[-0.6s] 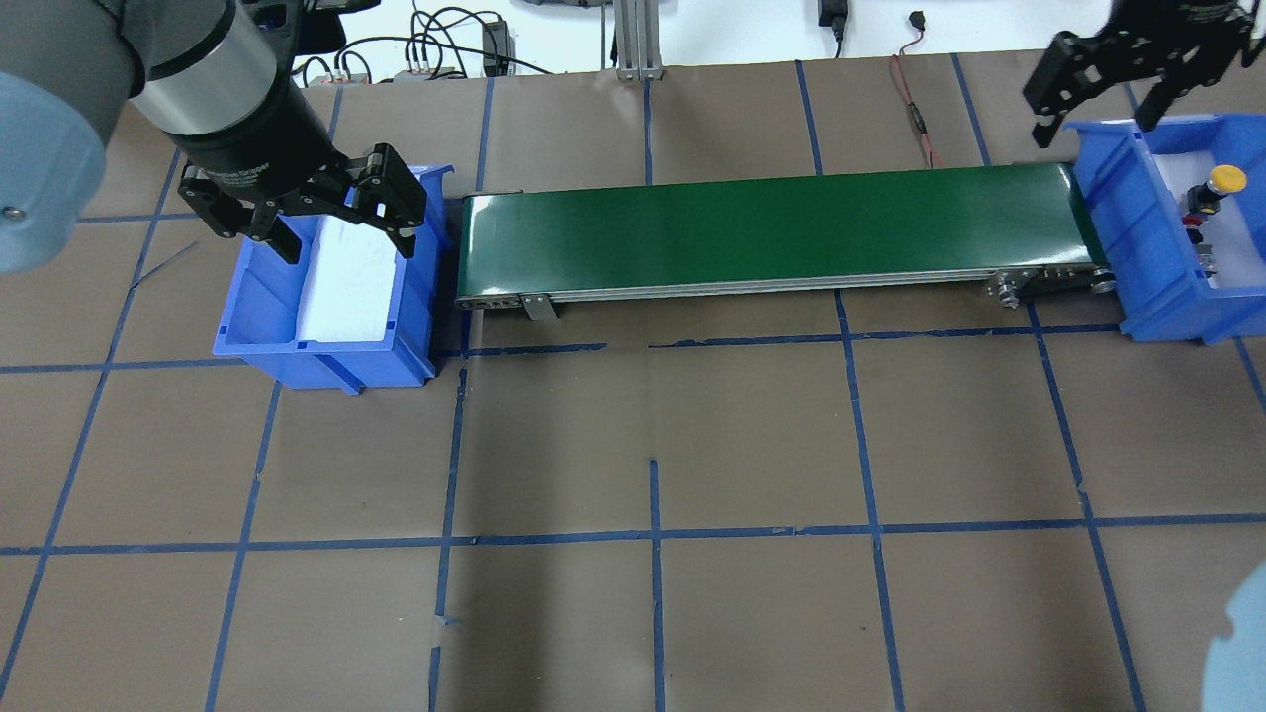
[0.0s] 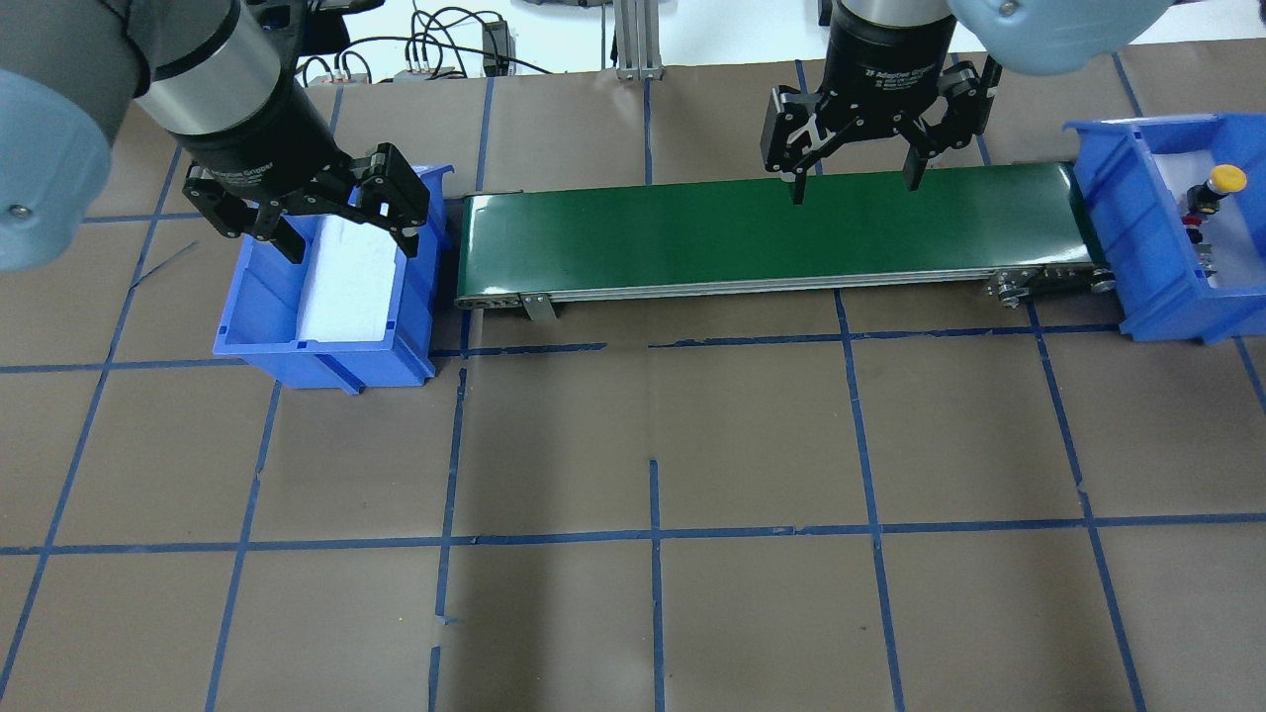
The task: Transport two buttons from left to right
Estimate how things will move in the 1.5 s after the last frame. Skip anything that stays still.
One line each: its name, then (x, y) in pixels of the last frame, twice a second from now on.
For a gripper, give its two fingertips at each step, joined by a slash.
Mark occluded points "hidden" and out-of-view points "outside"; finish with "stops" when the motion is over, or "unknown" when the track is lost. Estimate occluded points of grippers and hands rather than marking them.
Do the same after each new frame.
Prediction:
robot's right gripper: (806, 196)/(910, 184) (870, 216)/(983, 214) (888, 234)/(998, 236) (888, 223)/(996, 225)

